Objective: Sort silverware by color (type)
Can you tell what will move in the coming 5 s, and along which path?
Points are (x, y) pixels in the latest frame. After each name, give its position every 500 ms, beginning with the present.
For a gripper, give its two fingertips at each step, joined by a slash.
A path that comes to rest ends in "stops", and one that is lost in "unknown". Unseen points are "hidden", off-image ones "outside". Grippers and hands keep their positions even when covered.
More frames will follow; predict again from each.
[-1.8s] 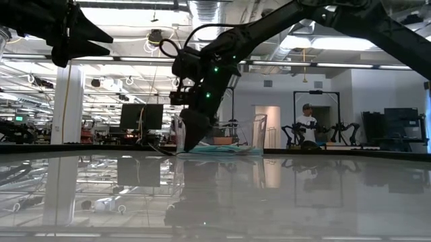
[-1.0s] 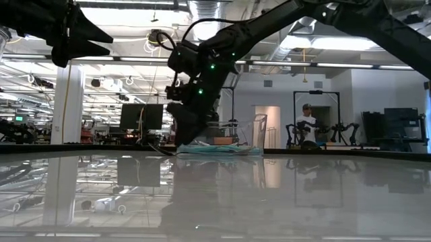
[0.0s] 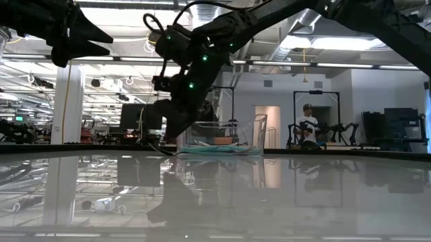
metal spoon with teal handle: (190, 153) (190, 153) (190, 153) (189, 153) (184, 153) stops
robot's right gripper: (169, 139)/(175, 136) (164, 130)/(164, 130) (167, 140)/(167, 140) (170, 152)/(170, 152) (158, 155)/(159, 155) (147, 135)/(151, 133) (171, 144)/(168, 136) (178, 147)/(171, 141) (173, 153)/(166, 146) (181, 155)/(174, 151) (173, 153)/(168, 149)

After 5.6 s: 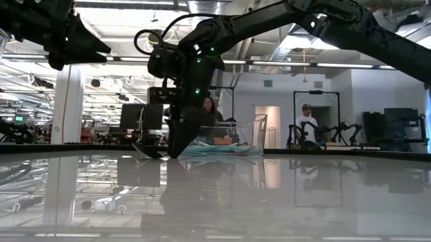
metal spoon with teal handle: (181, 153) (183, 154) (182, 155) (178, 151) (171, 124) (192, 72) (231, 26) (268, 36) (305, 47) (331, 56) (321, 56)
robot's right gripper: (180, 163)/(176, 160) (187, 165)/(184, 164) (187, 166)/(186, 166) (175, 164)/(175, 164) (166, 124)/(166, 124) (186, 78)/(186, 78) (225, 29)/(225, 29) outside (316, 12)/(316, 12) (317, 56)/(317, 57) (308, 43)/(308, 44)

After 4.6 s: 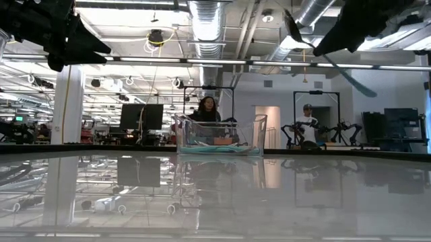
metal spoon with teal handle: (327, 57) (319, 56) (294, 46) hidden hidden hidden hidden hidden hidden hidden hidden
robot's right gripper: (314, 53)/(314, 54) (307, 46)/(307, 47) (286, 35)/(286, 36) (243, 15)/(243, 16) outside outside outside outside outside outside outside

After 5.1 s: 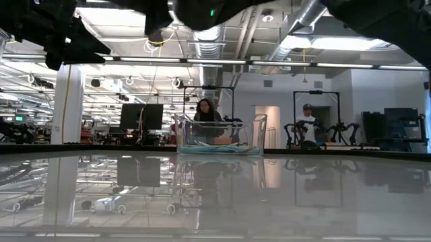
clear plastic bin: (3, 42) (3, 42) (3, 42) (3, 42) (3, 42) (5, 50) (8, 67) (8, 67) (11, 79) (12, 88) (13, 93)

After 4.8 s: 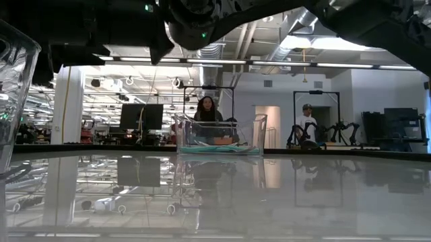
robot's left gripper: (104, 63)/(109, 55) (105, 63)/(109, 55) (104, 63)/(109, 55) (104, 62)/(109, 55) (105, 62)/(109, 54) (106, 63)/(109, 55) (108, 58)/(111, 48) (105, 13)/outside (97, 17)/(94, 2) (100, 31)/(99, 18) (108, 51)/(105, 38)
robot's right gripper: outside outside outside outside outside outside outside outside outside outside outside/(360, 4)

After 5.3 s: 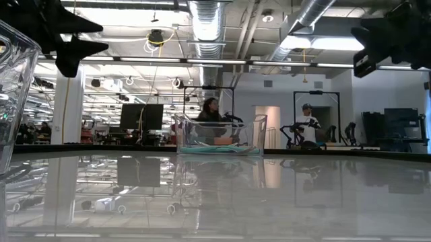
robot's left gripper: (108, 47)/(104, 33) (111, 53)/(107, 39) stops
robot's right gripper: (359, 23)/(350, 31) (362, 27)/(352, 35) (362, 32)/(352, 40) (362, 44)/(352, 51) (363, 44)/(353, 51) stops

